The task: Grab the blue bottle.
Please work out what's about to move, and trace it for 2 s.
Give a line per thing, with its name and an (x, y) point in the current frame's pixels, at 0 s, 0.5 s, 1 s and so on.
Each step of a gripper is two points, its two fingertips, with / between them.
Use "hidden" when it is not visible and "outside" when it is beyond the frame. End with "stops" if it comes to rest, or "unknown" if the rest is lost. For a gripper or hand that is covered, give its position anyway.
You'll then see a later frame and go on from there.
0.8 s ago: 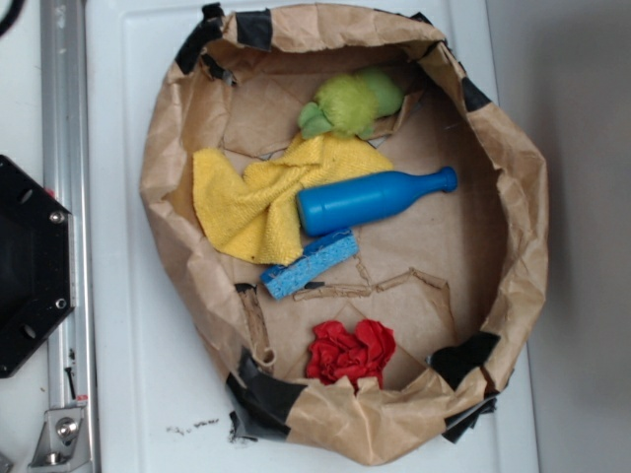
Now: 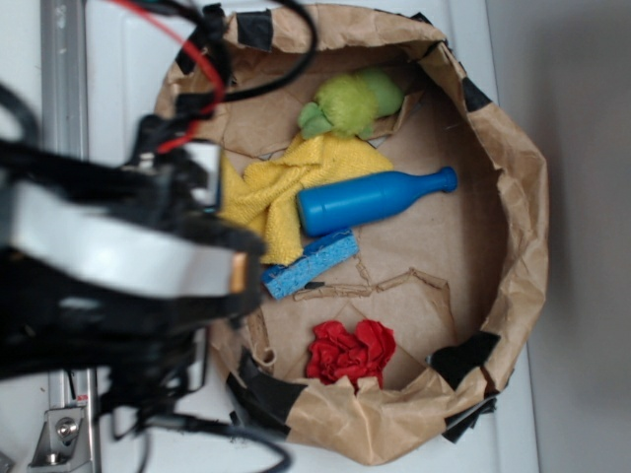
blue plastic bottle: (367, 198) (368, 201) (370, 204) (368, 191) (350, 173)
black robot gripper: (192, 350)/(202, 182) (293, 291)/(291, 176) (393, 233)/(381, 169) (380, 216)/(380, 168) (381, 211)/(383, 148)

